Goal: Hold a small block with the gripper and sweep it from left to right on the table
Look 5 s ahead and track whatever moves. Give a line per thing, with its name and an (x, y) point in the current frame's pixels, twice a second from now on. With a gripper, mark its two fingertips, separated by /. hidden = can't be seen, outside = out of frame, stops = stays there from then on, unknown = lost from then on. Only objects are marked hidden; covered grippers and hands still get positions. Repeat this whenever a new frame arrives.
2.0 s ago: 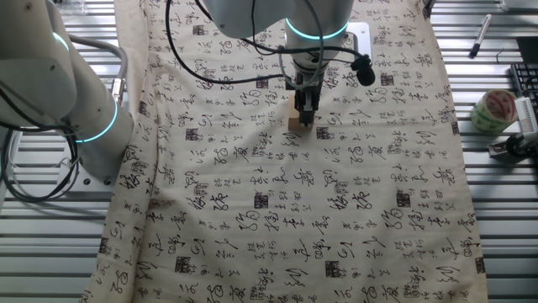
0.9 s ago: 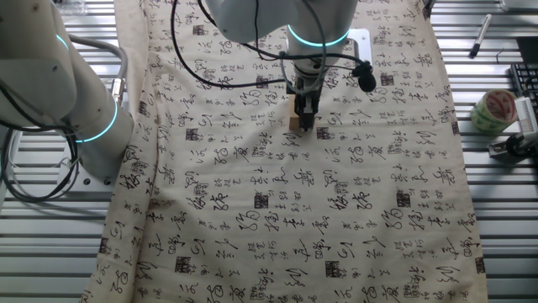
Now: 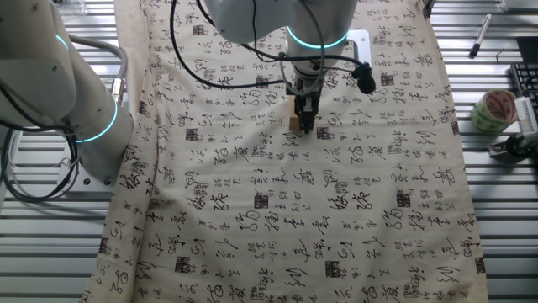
gripper: (304, 98)/(305, 128) (304, 91)/(306, 127) (305, 92)/(306, 122) (304, 88)/(305, 118) stops

